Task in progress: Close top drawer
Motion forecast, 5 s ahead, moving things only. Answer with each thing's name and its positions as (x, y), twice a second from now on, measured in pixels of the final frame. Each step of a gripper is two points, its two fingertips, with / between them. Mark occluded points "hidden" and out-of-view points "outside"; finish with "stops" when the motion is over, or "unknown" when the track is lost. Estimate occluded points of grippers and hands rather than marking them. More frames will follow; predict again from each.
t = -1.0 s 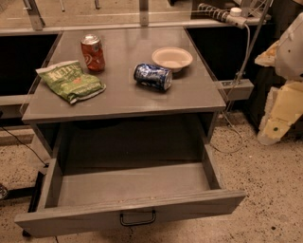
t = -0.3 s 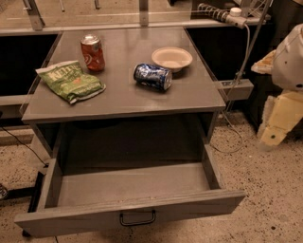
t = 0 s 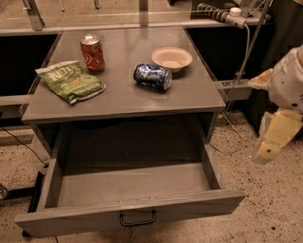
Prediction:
robot gripper with yellow fingers: (248, 84)/(257, 161) (241, 120)/(247, 171) (238, 162)/(240, 176) (244, 178)/(247, 187) (246, 183)/(248, 191) (231, 193)/(232, 199) (211, 204)/(212, 210) (202, 208)/(203, 213) (193, 210)/(194, 215) stops

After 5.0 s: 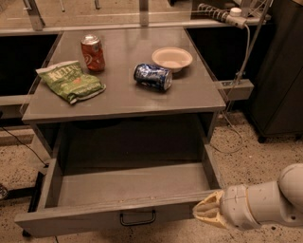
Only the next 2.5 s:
gray drawer with black handle: (132, 175) (131, 167) (131, 149) (130, 139) stops
robot gripper with yellow fingers: (193, 209)/(194, 215) (193, 196)/(193, 232) (193, 165)/(192, 233) (179, 163)/(178, 203) (175, 162)/(175, 181) (174, 161)/(174, 168)

